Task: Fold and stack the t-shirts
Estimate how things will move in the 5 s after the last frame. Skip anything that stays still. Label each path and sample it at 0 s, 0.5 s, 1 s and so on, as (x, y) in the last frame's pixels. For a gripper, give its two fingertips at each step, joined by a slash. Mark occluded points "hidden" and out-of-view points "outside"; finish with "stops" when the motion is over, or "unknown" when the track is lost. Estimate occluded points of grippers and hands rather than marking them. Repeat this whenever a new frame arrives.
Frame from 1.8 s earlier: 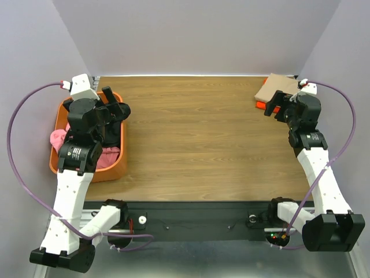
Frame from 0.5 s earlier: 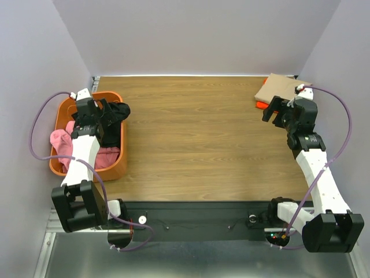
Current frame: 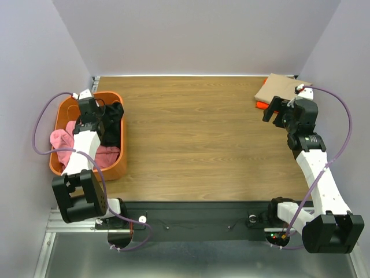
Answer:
black t-shirt: (105, 125) (105, 104) (145, 85) (200, 95) (224, 128) (226, 136) stops
robot's left gripper: (105, 121)/(105, 121) (87, 76)/(87, 76) (140, 31)/(140, 31) (199, 18)/(199, 18) (197, 77)/(214, 77) (171, 129)/(190, 130) (157, 139)/(176, 136) (155, 140)/(174, 138) stops
robot's right gripper: (265, 110)/(285, 114) (264, 110)/(284, 115) (263, 110)/(282, 115) (267, 108)/(286, 114) (270, 110)/(290, 116) (231, 139)/(245, 137) (212, 146)/(225, 142) (213, 141)/(225, 138) (212, 139)/(222, 137) (210, 133)/(223, 132) (215, 135)/(227, 134)

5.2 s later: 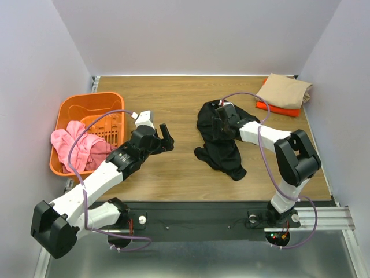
black t-shirt: (226, 136) (227, 136) (231, 135) (239, 134) (240, 134) (238, 133) (232, 131) (226, 130) stops
robot's left gripper: (154, 143)/(173, 140) (157, 143)/(175, 141) (205, 138)/(222, 146) (219, 146)/(233, 155) (222, 154)/(231, 160) (221, 150)/(221, 150) (188, 81)/(188, 81) (177, 116)/(190, 123) (172, 136)/(189, 139) (197, 142)/(207, 143) (198, 145)/(206, 147)
robot's right gripper: (215, 136)/(226, 136) (221, 135)/(221, 135) (244, 106)/(244, 106) (270, 107)/(270, 107) (275, 107)/(275, 107) (277, 106)/(277, 106) (291, 71)/(291, 71) (289, 95)/(289, 95) (278, 133)/(278, 133) (276, 136)/(276, 136) (276, 136)/(276, 136)

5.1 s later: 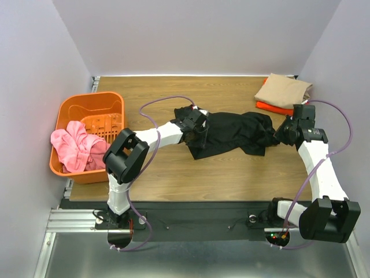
black t-shirt: (227, 131) (227, 131) (228, 129) (225, 130) (218, 134) (214, 136) (214, 136) (214, 136) (210, 134) (198, 129) (200, 131)
robot's left gripper: (197, 145)/(206, 147) (200, 148)/(203, 149) (186, 131)/(186, 131) (161, 132)/(161, 132) (157, 135)/(157, 135) (157, 136)/(157, 136) (158, 136)/(158, 136) (158, 135)/(158, 135) (157, 134)/(157, 134) (140, 131)/(140, 131) (144, 128)/(144, 128)
robot's right gripper: (276, 136)/(276, 136) (275, 136)/(275, 136) (274, 136)/(274, 136) (261, 155)/(261, 155) (249, 162)/(259, 164) (244, 162)/(255, 164) (236, 177)/(246, 178) (235, 179)/(244, 180) (240, 177)/(240, 177) (248, 129)/(248, 129) (267, 144)/(268, 144)

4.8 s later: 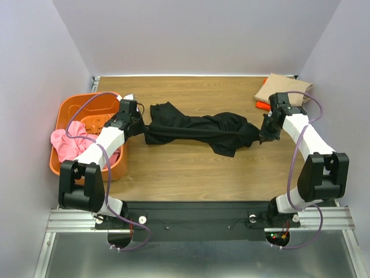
black t-shirt: (201, 129) (200, 133) (200, 133) (200, 133) (200, 133) (200, 133) (200, 130) (205, 117) (206, 104) (220, 127) (211, 156)
robot's left gripper: (144, 128)/(144, 128) (145, 129)/(145, 129) (147, 129)/(147, 129) (147, 127)/(147, 127) (147, 127)/(147, 127) (147, 127)/(147, 127) (146, 121)/(146, 121) (136, 96)/(136, 96) (115, 74)/(115, 74) (97, 90)/(97, 90) (142, 93)/(142, 93)
robot's right gripper: (262, 141)/(262, 141) (270, 140)/(273, 141) (244, 137)/(252, 139) (241, 149)/(253, 151) (247, 148)/(258, 152) (250, 154)/(255, 156) (251, 141)/(251, 141) (259, 93)/(259, 93) (300, 64)/(300, 64) outside (284, 72)/(284, 72)

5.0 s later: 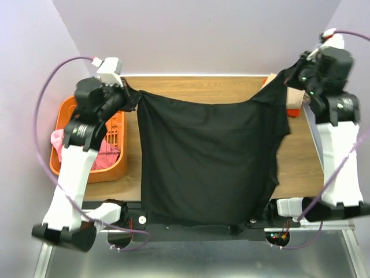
black t-shirt: (211, 156) (220, 109) (220, 81) (230, 122) (218, 143) (213, 157) (213, 160) (213, 160) (214, 157) (214, 148) (213, 144)
robot's left gripper: (140, 93)/(140, 93) (142, 74)/(142, 74) (124, 65)/(124, 65) (108, 75)/(108, 75) (141, 89)/(141, 89) (133, 77)/(152, 74) (162, 107)/(180, 104) (167, 116)/(183, 111) (160, 114)/(175, 109) (156, 101)/(170, 96) (146, 98)/(162, 92)
robot's right gripper: (287, 70)/(287, 70) (290, 51)/(290, 51) (329, 40)/(329, 40) outside (294, 60)/(294, 60) (244, 75)/(261, 81) (240, 106)/(256, 110) (236, 119)/(252, 123) (232, 113)/(247, 117) (225, 96)/(240, 101) (223, 95)/(237, 99)

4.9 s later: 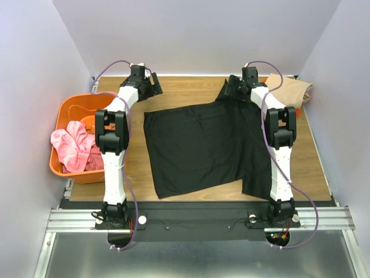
black t-shirt: (213, 144) (213, 144) (213, 143) (212, 141) (208, 136) (205, 130) stops
robot's left gripper: (147, 98)/(162, 92) (156, 114)/(173, 109) (158, 122)/(174, 116) (155, 117)/(171, 112) (152, 105)/(167, 99) (152, 101)/(167, 96) (153, 104)/(173, 101) (147, 158)/(163, 151) (142, 168)/(154, 156) (147, 171)/(155, 161) (152, 166)/(153, 164)
robot's right gripper: (223, 94)/(237, 99) (226, 97)/(242, 100) (227, 111)/(242, 114) (226, 116)/(242, 118) (223, 112)/(237, 115) (220, 105)/(235, 109) (231, 106)/(248, 110) (235, 141)/(252, 147) (234, 140)/(250, 145) (234, 140)/(250, 145) (235, 144)/(251, 149)

